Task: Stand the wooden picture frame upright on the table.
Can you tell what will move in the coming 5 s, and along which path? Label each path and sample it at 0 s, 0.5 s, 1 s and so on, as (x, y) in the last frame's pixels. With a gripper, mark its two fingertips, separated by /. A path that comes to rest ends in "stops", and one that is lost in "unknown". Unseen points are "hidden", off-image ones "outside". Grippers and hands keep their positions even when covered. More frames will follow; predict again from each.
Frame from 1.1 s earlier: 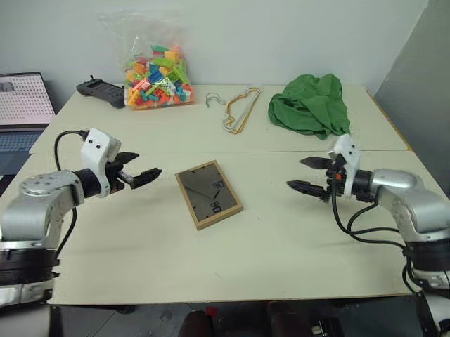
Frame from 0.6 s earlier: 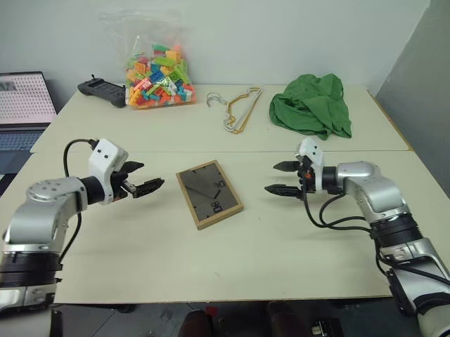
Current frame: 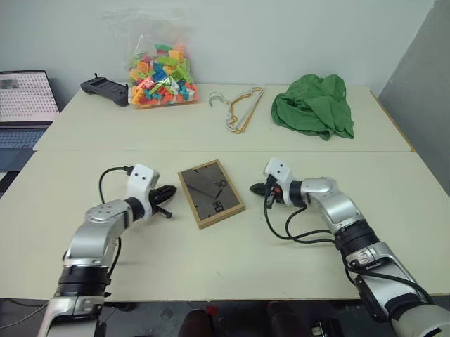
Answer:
wooden picture frame: (210, 194) (215, 194) (238, 201) (245, 203) (242, 205) (238, 211) (237, 204) (232, 174) (229, 159) (237, 173) (249, 182)
left gripper: (175, 187)/(176, 190) (194, 185)/(195, 187) (213, 199)/(214, 202) (212, 215)/(214, 219) (214, 216)/(218, 213) (227, 222)/(232, 218) (232, 218)/(236, 215) (226, 188)/(229, 184) (222, 172)/(225, 169) (228, 182)/(231, 179) (234, 189)/(238, 186)
right gripper: (250, 187)/(250, 190) (241, 206)/(240, 209) (264, 207)/(264, 210) (274, 192)/(273, 194) (264, 191)/(264, 193) (255, 193)/(255, 195) (248, 182)/(247, 190) (238, 154)/(234, 174) (234, 140)/(228, 168) (259, 152)/(254, 179) (283, 143)/(280, 168)

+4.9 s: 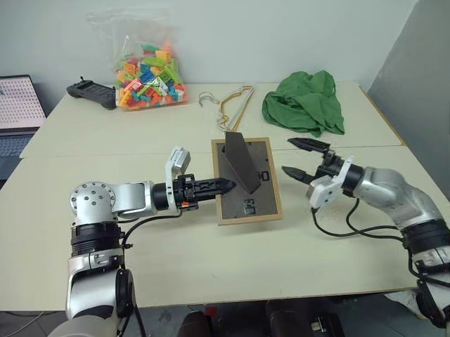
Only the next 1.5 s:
wooden picture frame: (247, 180) (256, 190) (255, 176) (251, 152)
left gripper: (233, 187)/(236, 184) (239, 197)/(243, 193) (215, 174)/(219, 169) (207, 176)/(210, 171)
right gripper: (287, 140)/(282, 167) (269, 154)/(271, 170) (267, 153)/(268, 162) (259, 154)/(256, 161)

